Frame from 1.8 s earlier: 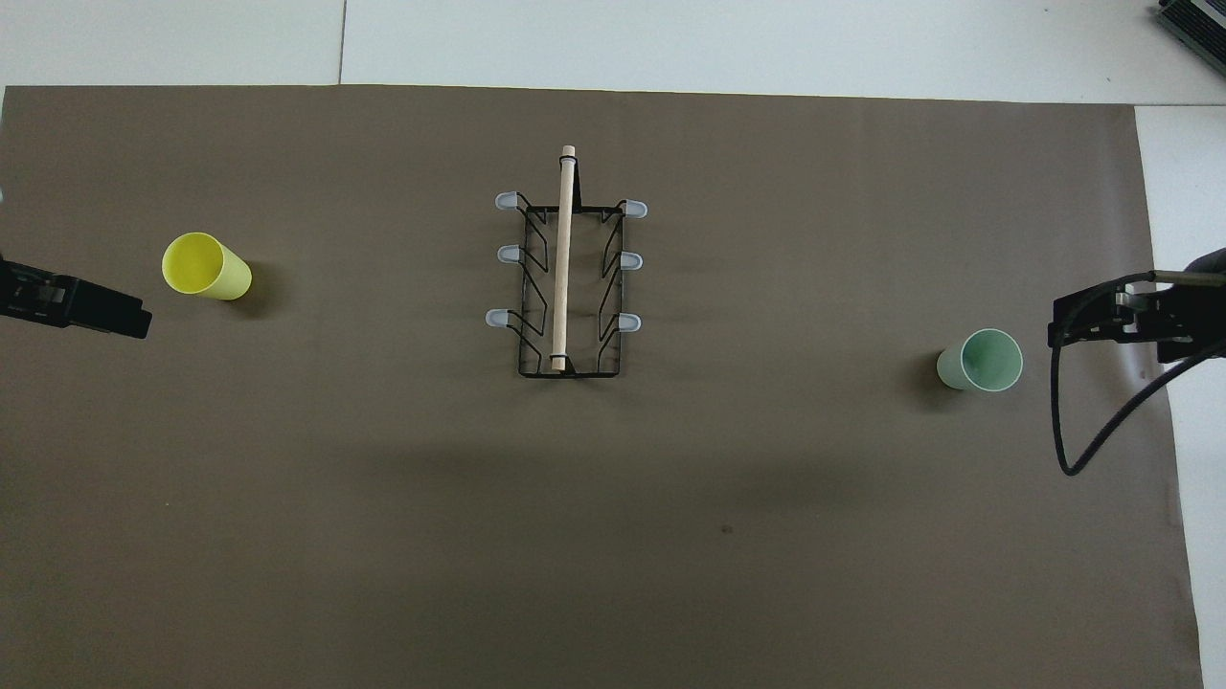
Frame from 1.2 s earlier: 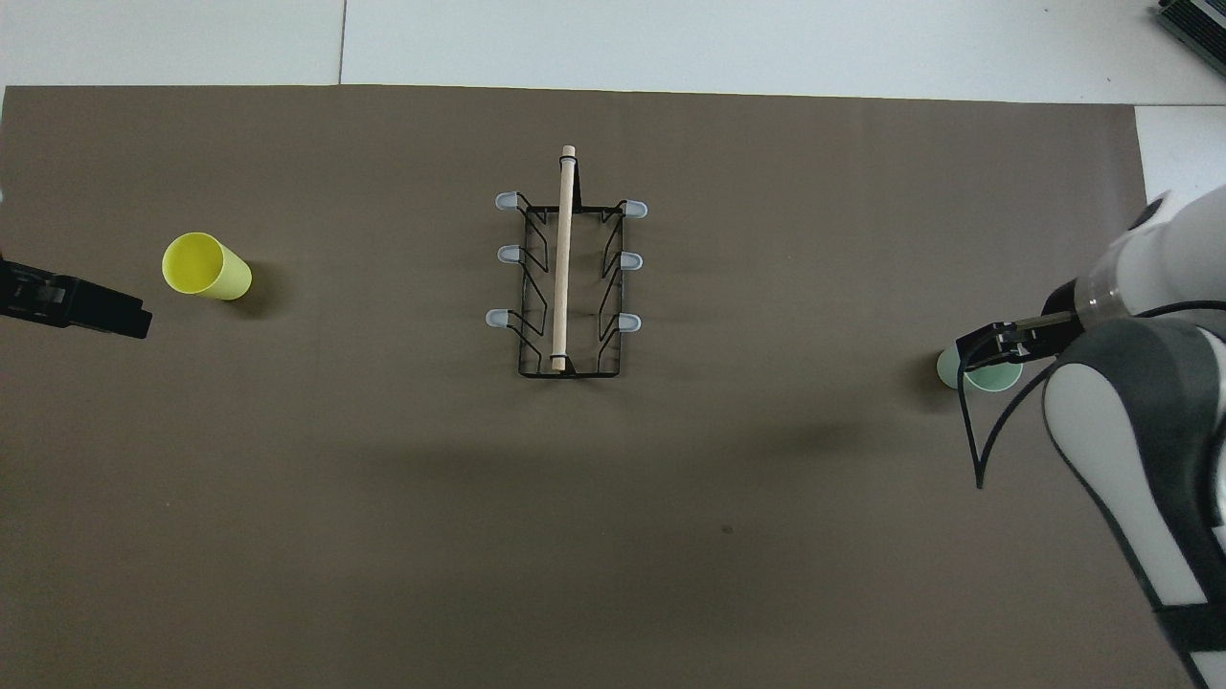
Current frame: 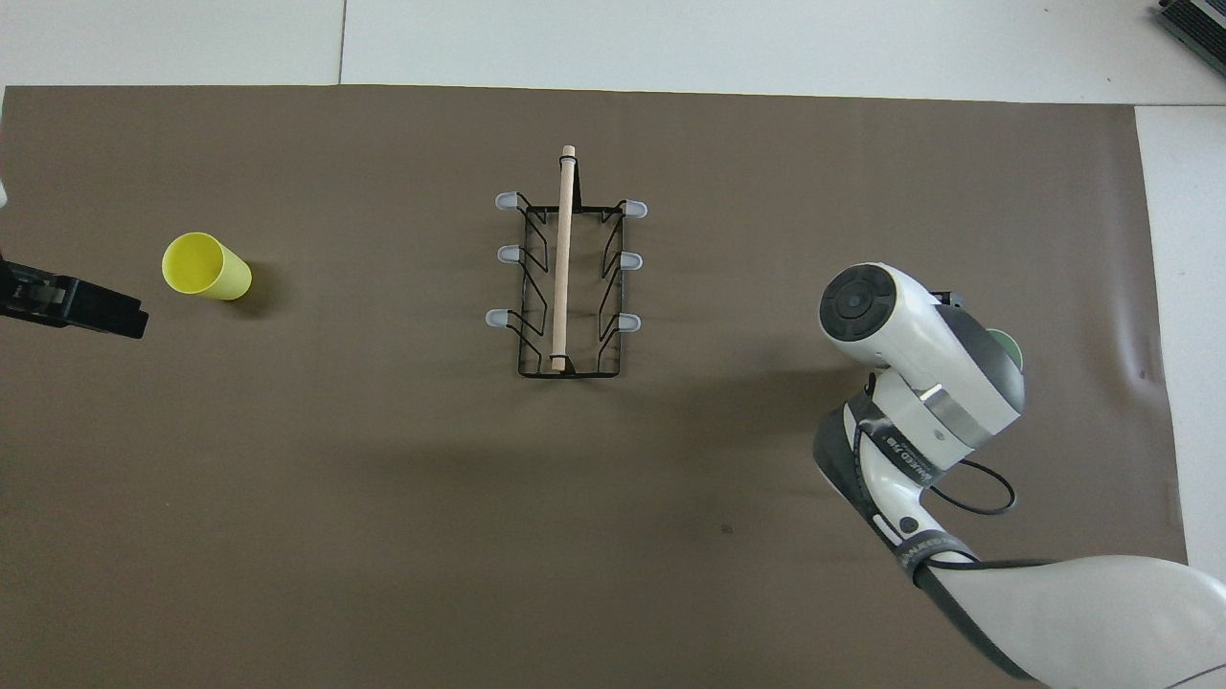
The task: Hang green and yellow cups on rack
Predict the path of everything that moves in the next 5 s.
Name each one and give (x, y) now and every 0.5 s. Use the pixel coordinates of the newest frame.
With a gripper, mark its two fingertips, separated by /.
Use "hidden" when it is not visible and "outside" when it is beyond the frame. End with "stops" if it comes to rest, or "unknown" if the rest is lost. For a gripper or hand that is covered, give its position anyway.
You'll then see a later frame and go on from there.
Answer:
green cup: (981, 362) (981, 362) (982, 361) (990, 350) (973, 314) hidden (835, 249) (801, 208) (731, 219) (681, 246) (666, 269)
robot's left gripper: (133, 323)/(26, 304) (98, 283)/outside (118, 187)/(45, 241) (125, 161)/(83, 229) (138, 179)/(115, 247) (149, 223)/(141, 291) (150, 217)/(158, 284) (131, 237)/(146, 299) (178, 236)/(199, 295) (203, 242)/(227, 300) (220, 238)/(246, 295)
robot's right gripper: (960, 330)/(953, 398) (953, 326)/(955, 393) (970, 319)/(976, 386) (982, 324)/(986, 373) (966, 284)/(957, 336) (954, 253)/(929, 310) (875, 236)/(838, 284) (817, 194)/(774, 229) (753, 193)/(707, 206) (681, 253)/(636, 260) (673, 263)/(628, 289)

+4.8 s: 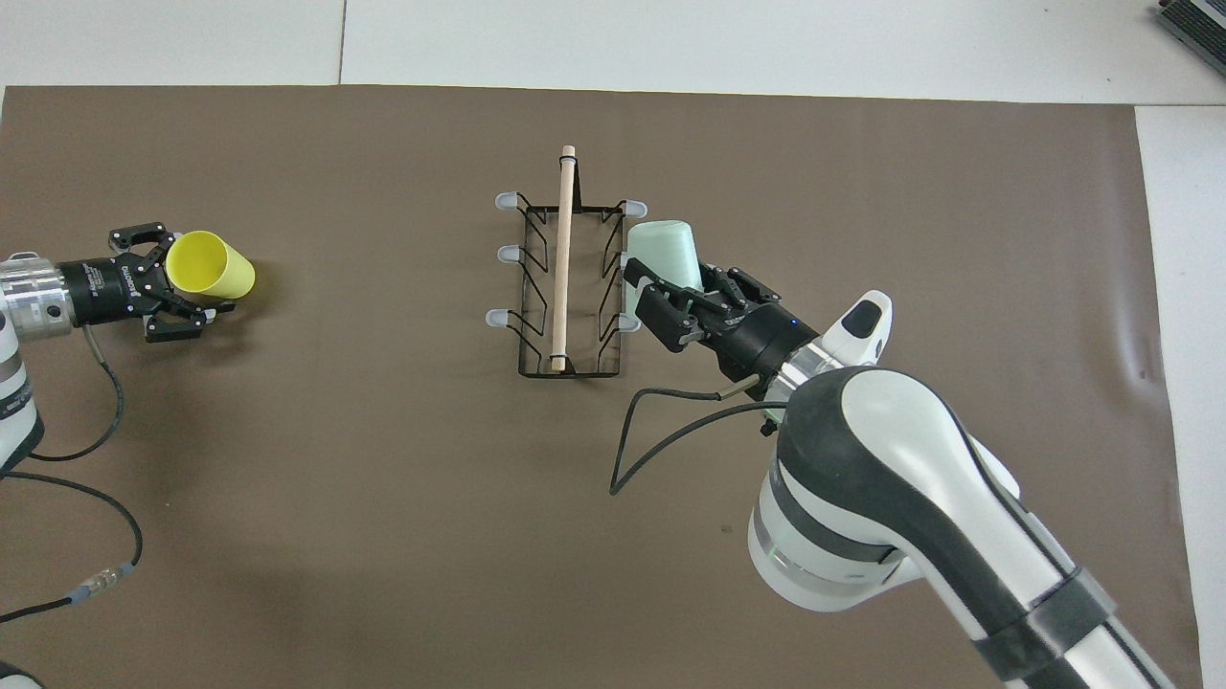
yellow cup: (209, 266) (221, 260) (221, 249) (212, 244) (268, 247) (325, 250) (380, 257) (432, 274) (456, 288) (478, 302) (500, 316)
green cup: (665, 266) (668, 273) (644, 289) (626, 298) (625, 304) (623, 310) (621, 316) (617, 326) stops
robot's left gripper: (210, 241)/(236, 298) (226, 236)/(251, 294) (233, 223)/(250, 268) (201, 211)/(210, 263) (240, 222)/(229, 275) (326, 233)/(300, 279) (381, 214)/(347, 254) (454, 245)/(411, 279) (488, 271)/(442, 301) (506, 282)/(444, 321) (504, 259)/(435, 304)
robot's right gripper: (668, 271)/(623, 288) (678, 254)/(633, 284) (648, 274)/(605, 308) (633, 277)/(591, 315) (633, 282)/(592, 320) (621, 289)/(583, 328) (641, 286)/(589, 337) (696, 261)/(633, 310) (794, 227)/(719, 278) (872, 193)/(796, 248) (921, 161)/(849, 224)

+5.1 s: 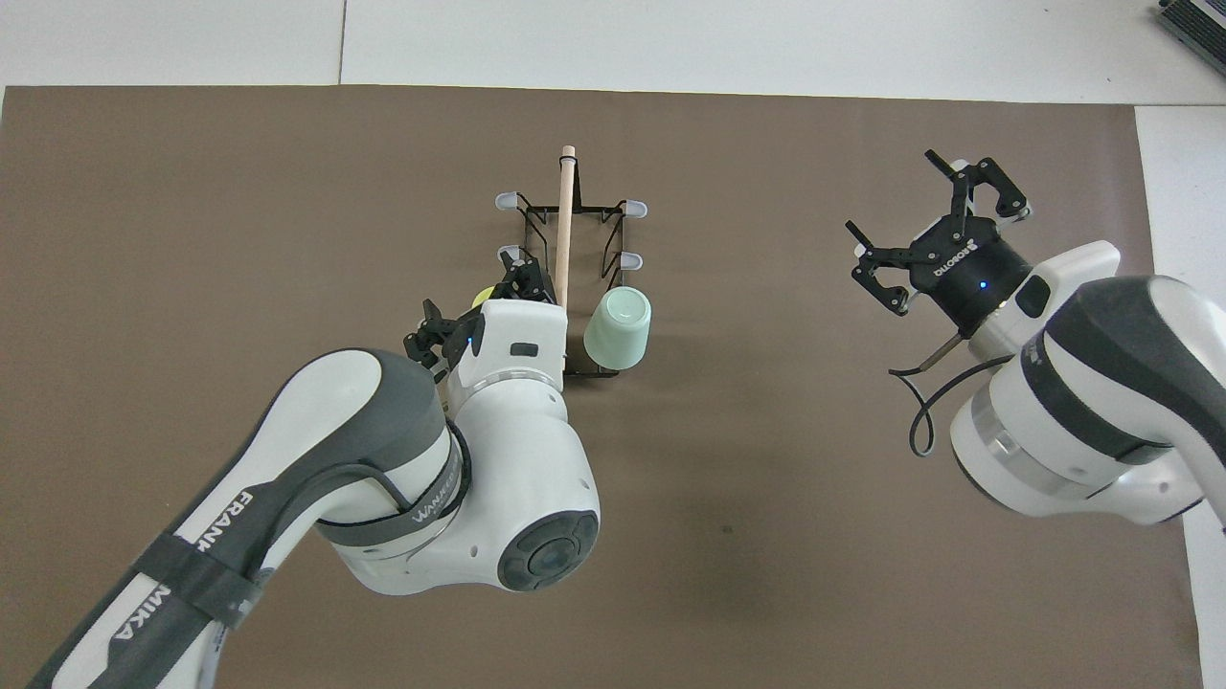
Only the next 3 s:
robot's left gripper: (500, 256)/(431, 300) (417, 240)/(334, 267) (305, 269)/(212, 275) (179, 297)/(77, 286) (146, 296)/(41, 286) (160, 317)/(57, 307) (146, 320)/(38, 307)
robot's right gripper: (923, 156)/(853, 222) (966, 166)/(925, 247) (974, 198)/(936, 276) (1005, 208)/(952, 277) (1053, 235)/(975, 295) (1081, 285)/(985, 314) (1128, 326)/(1021, 329)

